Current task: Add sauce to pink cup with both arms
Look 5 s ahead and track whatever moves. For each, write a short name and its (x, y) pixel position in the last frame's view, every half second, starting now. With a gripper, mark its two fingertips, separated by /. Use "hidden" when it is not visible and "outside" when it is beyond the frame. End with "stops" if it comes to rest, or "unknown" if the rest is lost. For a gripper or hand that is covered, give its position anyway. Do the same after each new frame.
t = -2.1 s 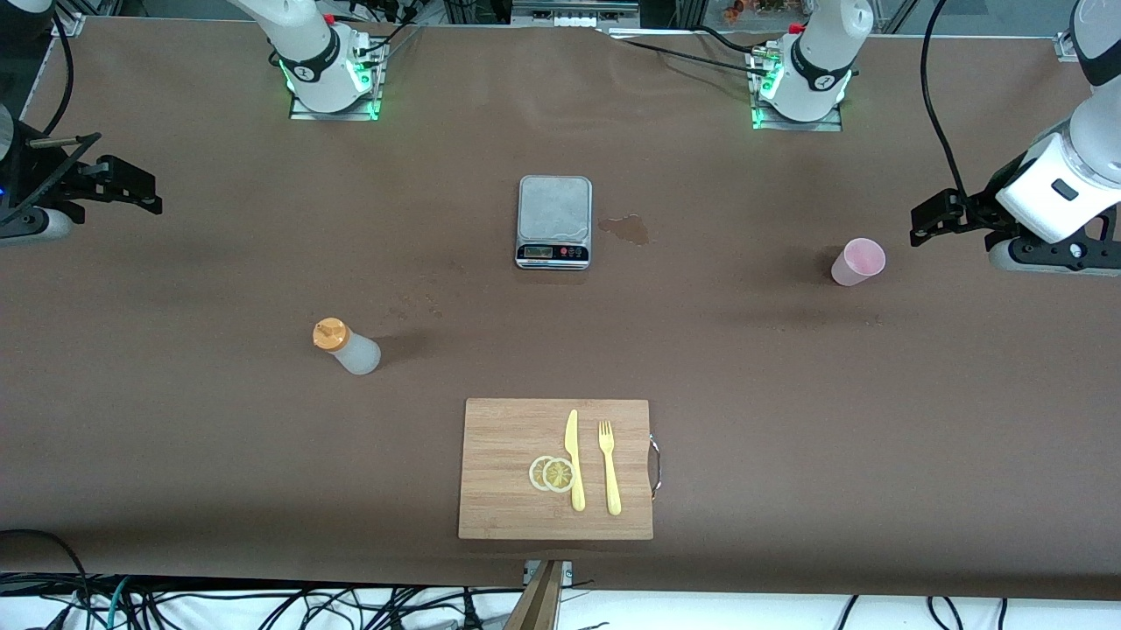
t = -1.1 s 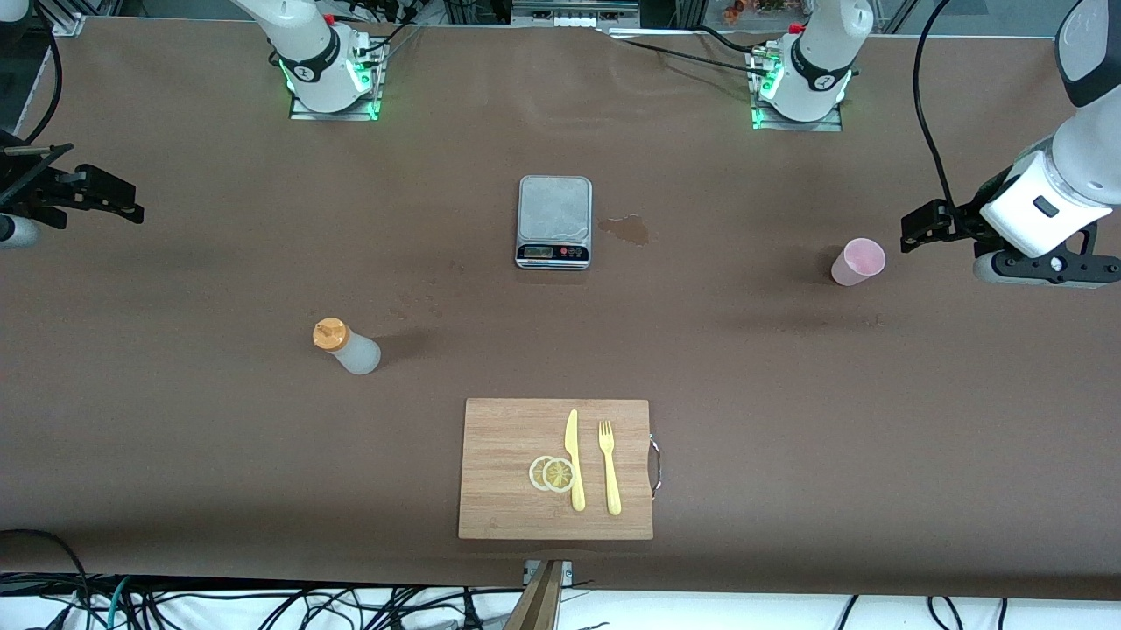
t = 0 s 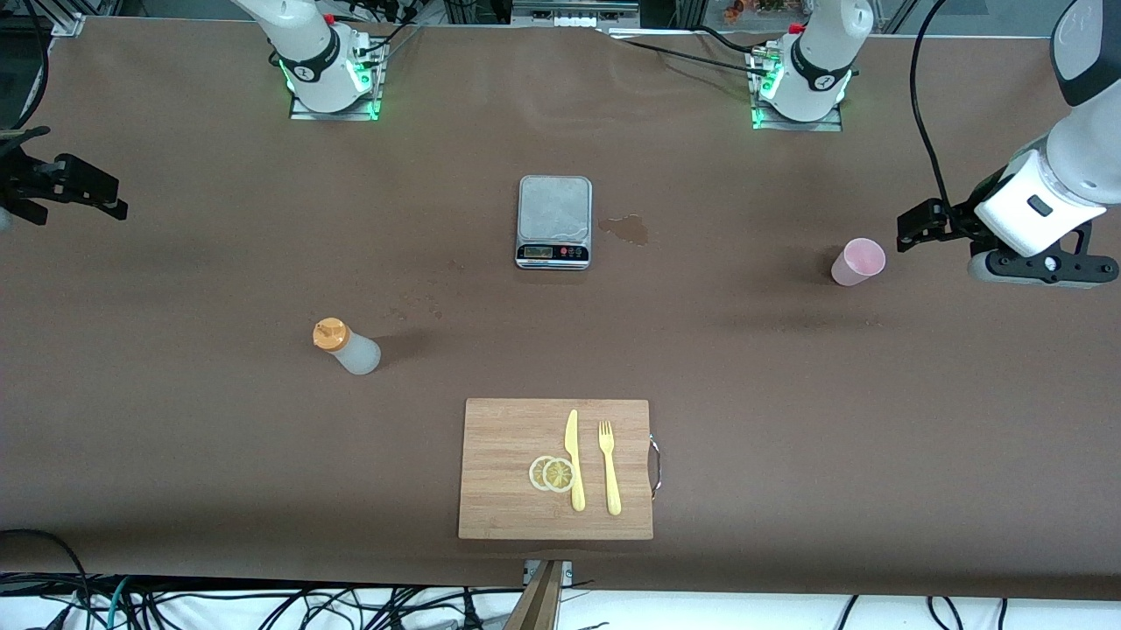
pink cup: (858, 263) (858, 263) (858, 263) (858, 263) (858, 263) (858, 263) (858, 263) (858, 263) (857, 263) (847, 261) (771, 241)
robot's left gripper: (902, 244)/(969, 249) (894, 243)/(960, 249) (896, 243)/(962, 249) (896, 243)/(962, 249) (896, 243)/(963, 249) (900, 252)/(961, 253) (886, 241)/(937, 243) (859, 248)/(898, 252) (864, 257)/(876, 258) (873, 264)/(875, 264) (794, 242)/(796, 243)
robot's right gripper: (47, 217)/(121, 213) (76, 222)/(149, 215) (83, 227)/(156, 220) (81, 227)/(154, 220) (79, 225)/(152, 218) (78, 224)/(151, 217) (80, 225)/(153, 217) (79, 225)/(153, 217) (76, 224)/(150, 216) (68, 223)/(144, 215) (64, 222)/(139, 214)

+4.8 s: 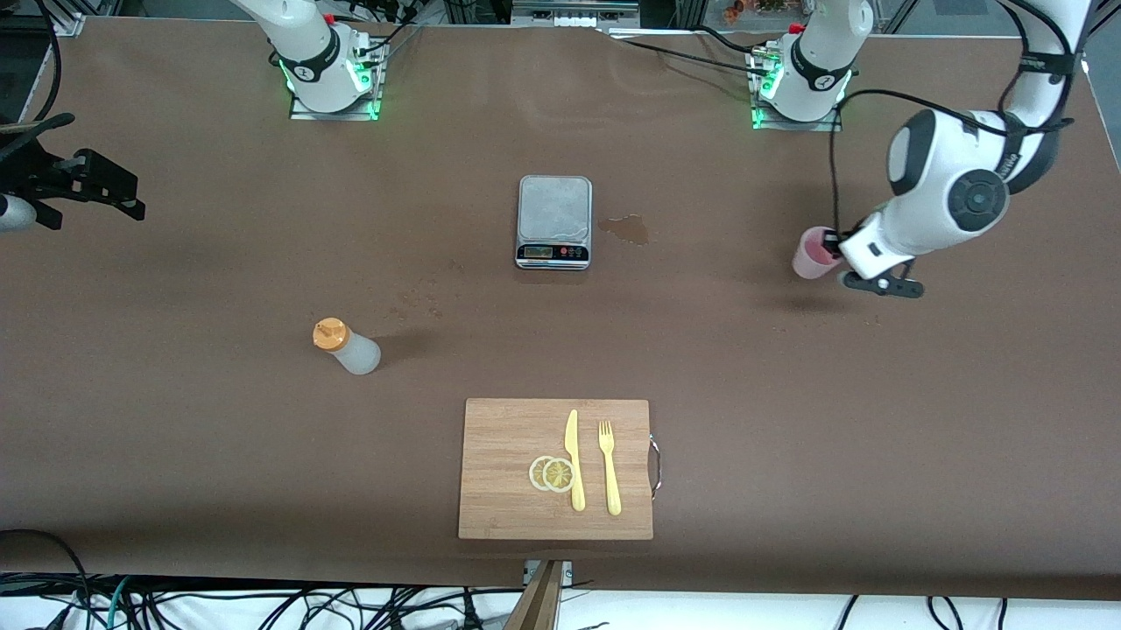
pink cup: (816, 252) (684, 219) hidden hidden hidden (559, 207) stops
robot's left gripper: (832, 252)/(834, 252) (703, 216)/(705, 216) (595, 184)/(597, 184) (572, 197)/(578, 196) (566, 194)/(604, 188) (634, 203)/(691, 198) (788, 246)/(852, 252) (894, 226)/(962, 228) (887, 223)/(954, 226) stops
robot's right gripper: (61, 221)/(138, 213) (77, 229)/(150, 221) (98, 247)/(168, 239) (85, 243)/(156, 232) (130, 253)/(195, 230) (183, 288)/(223, 237) (198, 322)/(212, 263) (266, 352)/(266, 299) (323, 363)/(321, 313) (346, 362)/(343, 315) (370, 358)/(366, 314)

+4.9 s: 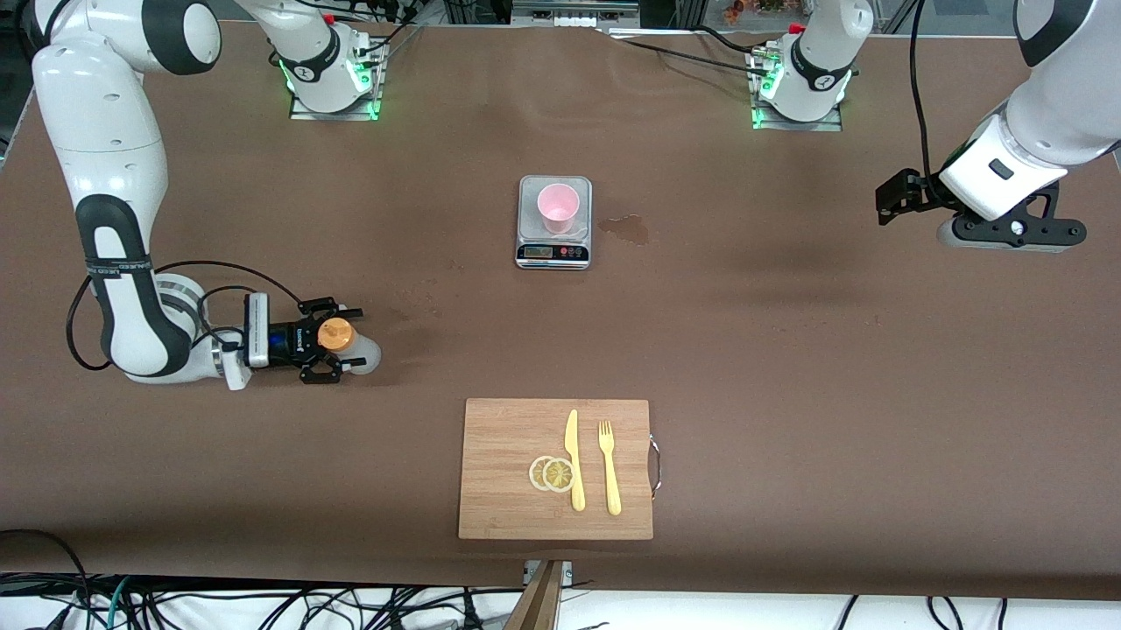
sauce bottle with orange cap: (350, 348) (342, 319) (333, 289) (324, 260) (363, 225) (398, 203) (433, 181) (451, 175) (465, 172) (478, 171) (483, 176)
robot's right gripper: (365, 359)/(362, 314) (378, 344)/(376, 327) (343, 342)/(343, 328) (348, 275)/(349, 264) (384, 240)/(385, 229) (440, 209)/(442, 198) (463, 195)/(465, 184) (468, 195)/(470, 185) (483, 189)/(485, 180) (491, 192)/(493, 182) (492, 198)/(494, 189)

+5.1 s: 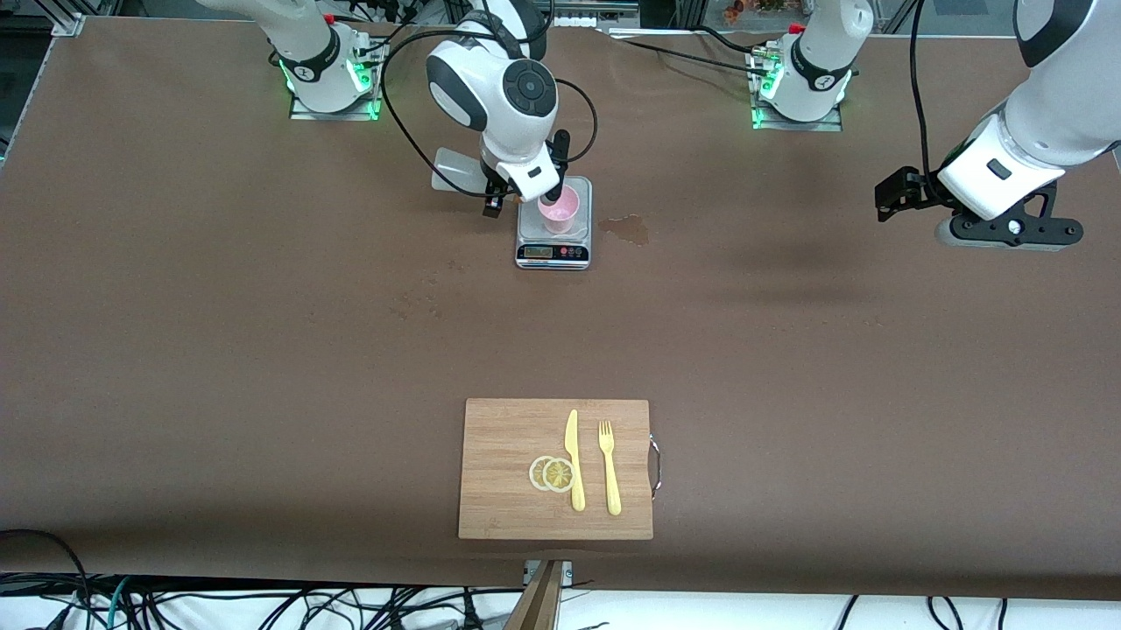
sauce bottle with orange cap: (483, 177) (487, 170) (481, 157) (453, 151) (397, 179) (330, 233) (271, 283) (288, 295) (315, 306) (340, 310) (349, 310)
robot's right gripper: (492, 198)/(494, 189) (500, 192)/(502, 182) (503, 180)/(505, 170) (483, 162)/(485, 150) (415, 192)/(416, 179) (357, 234)/(357, 220) (304, 284)/(302, 272) (310, 291)/(308, 281) (342, 300)/(340, 291) (362, 302)/(361, 294) (344, 323)/(340, 283)

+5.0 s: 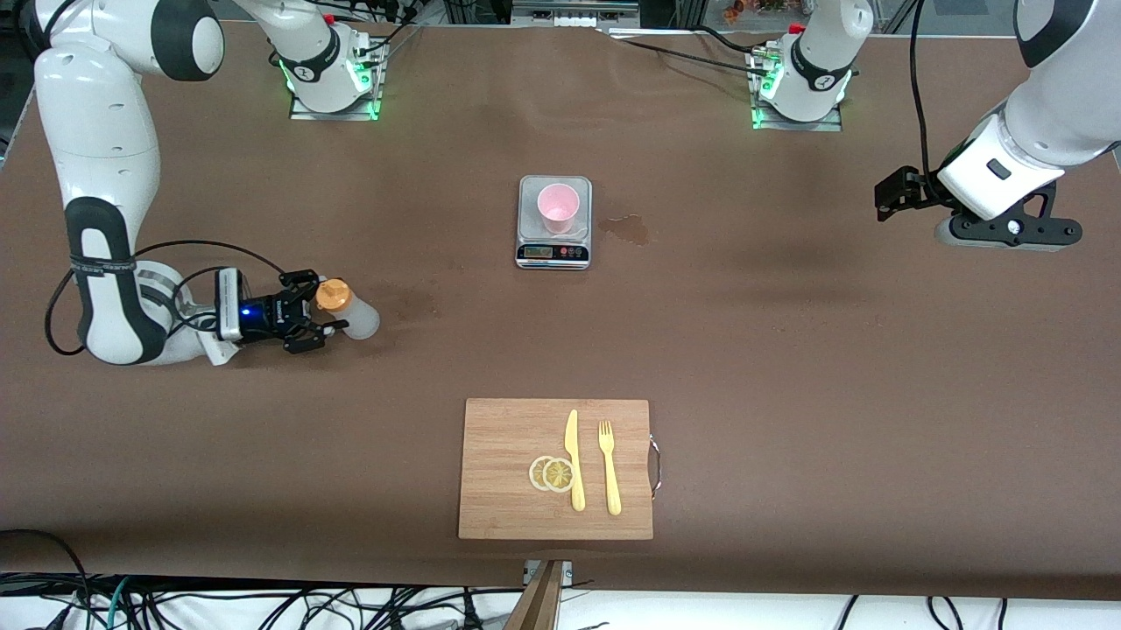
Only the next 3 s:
robot's right gripper: (346, 321)/(342, 283) (307, 321)/(301, 276) (213, 308)/(209, 256) (152, 279)/(165, 216) (91, 231)/(146, 182) (71, 197)/(149, 182) (57, 193)/(135, 183)

